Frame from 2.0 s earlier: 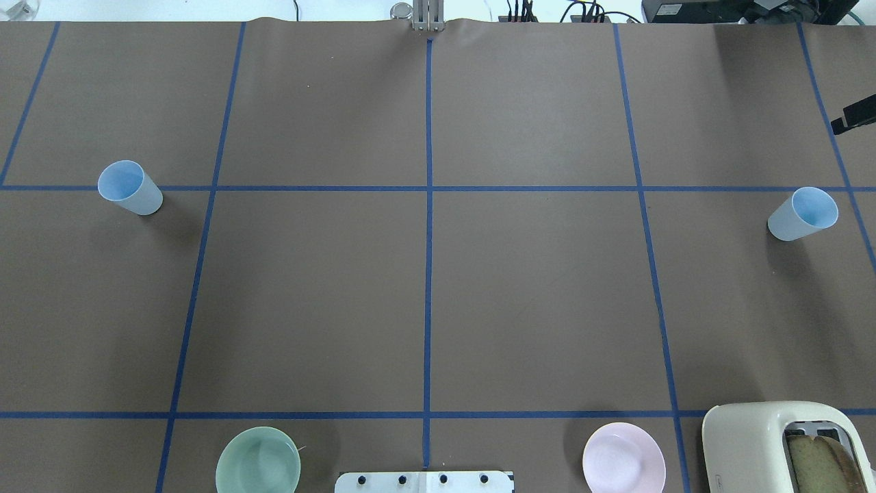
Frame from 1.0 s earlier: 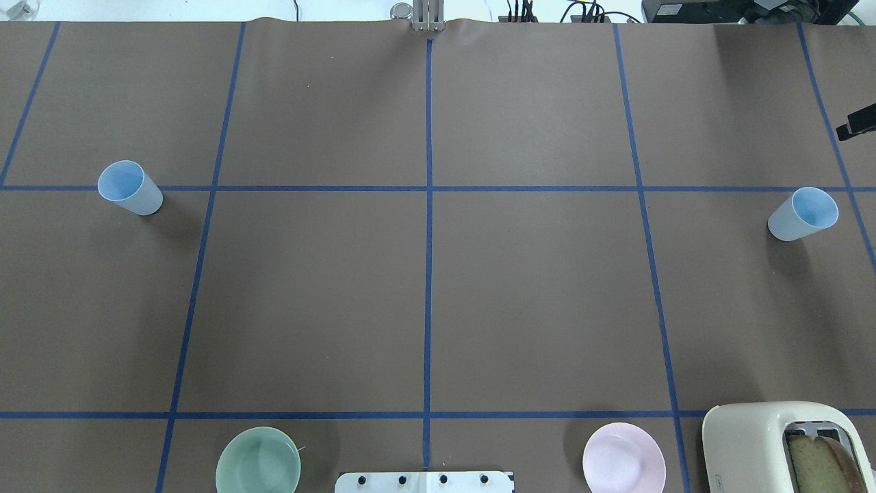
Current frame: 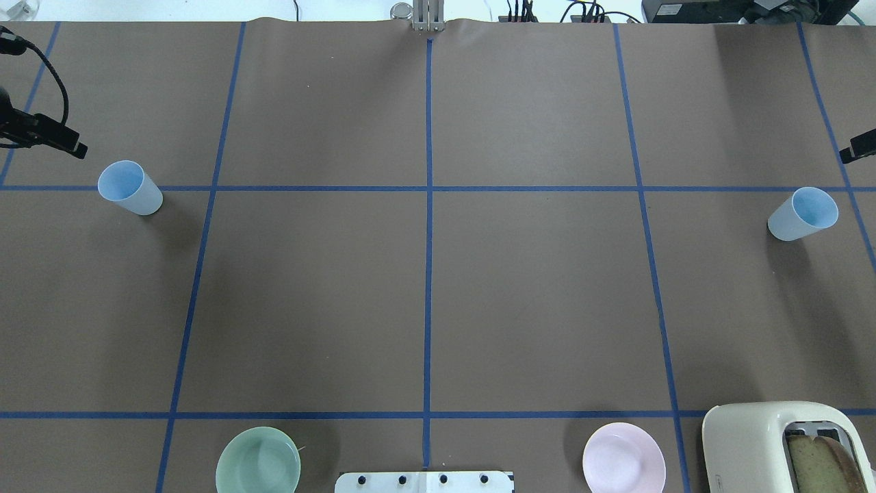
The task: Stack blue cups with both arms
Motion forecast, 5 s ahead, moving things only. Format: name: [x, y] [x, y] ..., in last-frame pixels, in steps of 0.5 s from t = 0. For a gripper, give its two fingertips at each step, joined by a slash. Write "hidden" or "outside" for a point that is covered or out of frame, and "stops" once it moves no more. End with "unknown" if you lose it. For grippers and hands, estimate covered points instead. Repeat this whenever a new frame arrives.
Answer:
light blue cup: [130, 188] [130, 188] [130, 188] [130, 188] [130, 188] [135, 185] [140, 182] [146, 179] [170, 158] [231, 149] [308, 179]
robot's left gripper: [33, 142]/[82, 153] [51, 145]/[98, 157] [64, 153]/[109, 166] [77, 157]/[121, 171] [79, 159]/[122, 172] [93, 168]/[129, 178] [112, 175]/[128, 179] [128, 174]/[130, 174] [148, 157]/[150, 157] [208, 144]/[210, 144] [289, 178]/[290, 178]
robot's right gripper: [844, 157]/outside [835, 186]/outside [834, 190]/outside [834, 189]/outside [834, 189]/outside [834, 189]/outside [834, 190]/outside [834, 190]/outside [836, 196]/outside [829, 202]/[875, 194] [817, 197]/[863, 188]

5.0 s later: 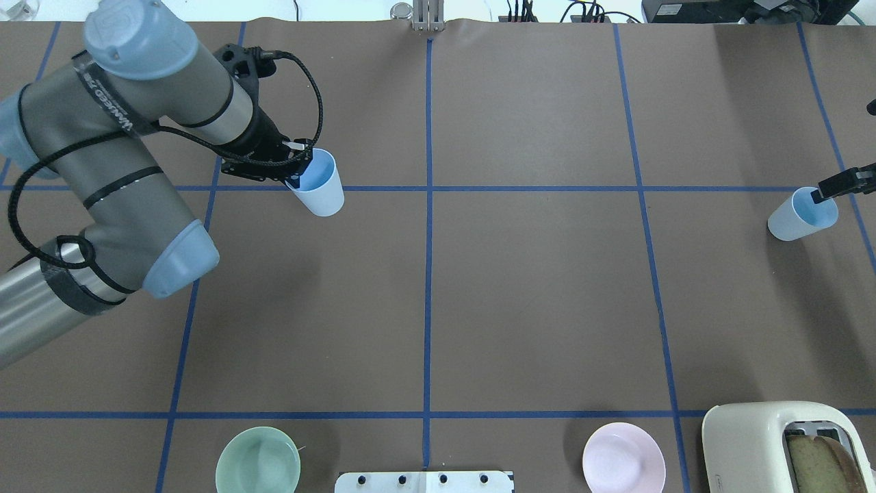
light blue cup: [315, 182] [353, 203] [373, 219] [383, 226] [390, 233] [405, 249] [416, 263] [425, 264] stops
light blue cup: [803, 214] [803, 214] [803, 214] [804, 212] [798, 205] [779, 188] [762, 165] [754, 153] [753, 151] [752, 151] [746, 144]
robot's left gripper: [293, 181]/[295, 181] [333, 206]/[335, 206] [354, 222]/[356, 222] [364, 230]/[366, 230] [367, 233]/[369, 233] [384, 251]/[386, 250] [395, 268]/[397, 267] [406, 267]/[407, 266] stops
robot's right gripper: [817, 197]/[862, 188] [815, 200]/[860, 191] [817, 203]/[861, 194] [822, 203]/[842, 200] [825, 198]/[826, 198] [802, 181]/[804, 180] [785, 154]/[786, 154] [779, 144]/[781, 144] stops

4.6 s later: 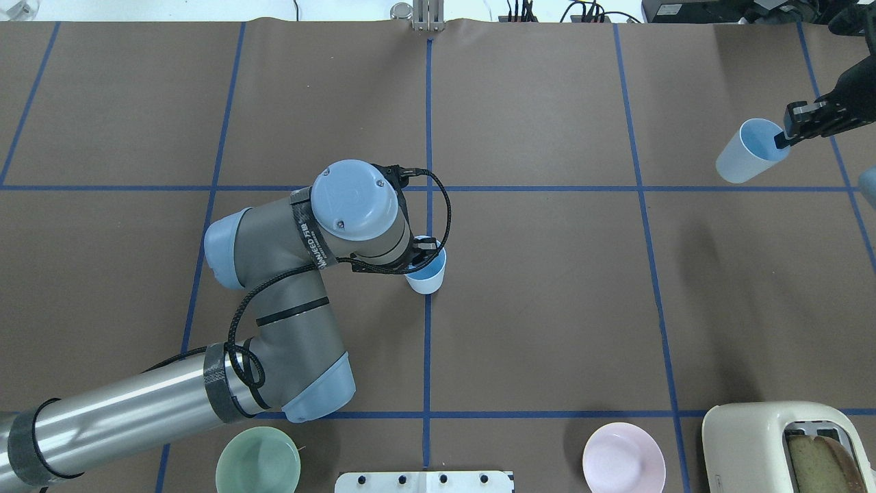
light blue cup: [751, 151] [744, 142] [737, 134] [730, 125] [657, 130] [568, 154] [515, 182] [481, 209] [450, 231] [437, 233] [426, 235]
robot's left gripper: [404, 267]/[405, 267] [399, 267]/[409, 266] [385, 267]/[424, 262] [335, 252]/[391, 247] [232, 189]/[289, 192] [113, 145]/[168, 154] [33, 153]/[83, 164] outside/[36, 177] outside/[6, 175] outside outside
robot's right gripper: [778, 142]/[780, 142] [778, 142]/[780, 142] [777, 139]/[779, 139] [759, 120]/[761, 120] [687, 125]/[689, 126] [592, 155]/[594, 156] [540, 181]/[543, 182] [506, 217]/[508, 218] [475, 235]/[477, 236] [454, 233]/[456, 234] [449, 234]/[451, 235]

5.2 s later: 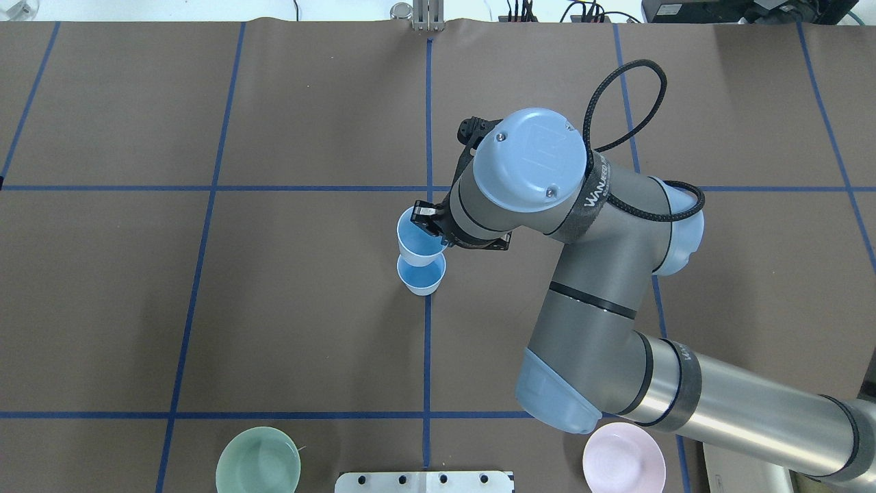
light blue cup: [422, 236] [420, 248] [421, 250] [422, 252] [423, 253] [422, 257] [422, 262] stops
robot's right gripper: [447, 238]/[449, 239] [445, 251]/[448, 251] [447, 256]/[449, 257] [448, 257]/[450, 258] [448, 256]/[450, 257] [445, 255]/[454, 257] [426, 244]/[478, 255] [508, 174]/[565, 178] [634, 129]/[690, 124] [778, 129]/[830, 121] [854, 147]/outside

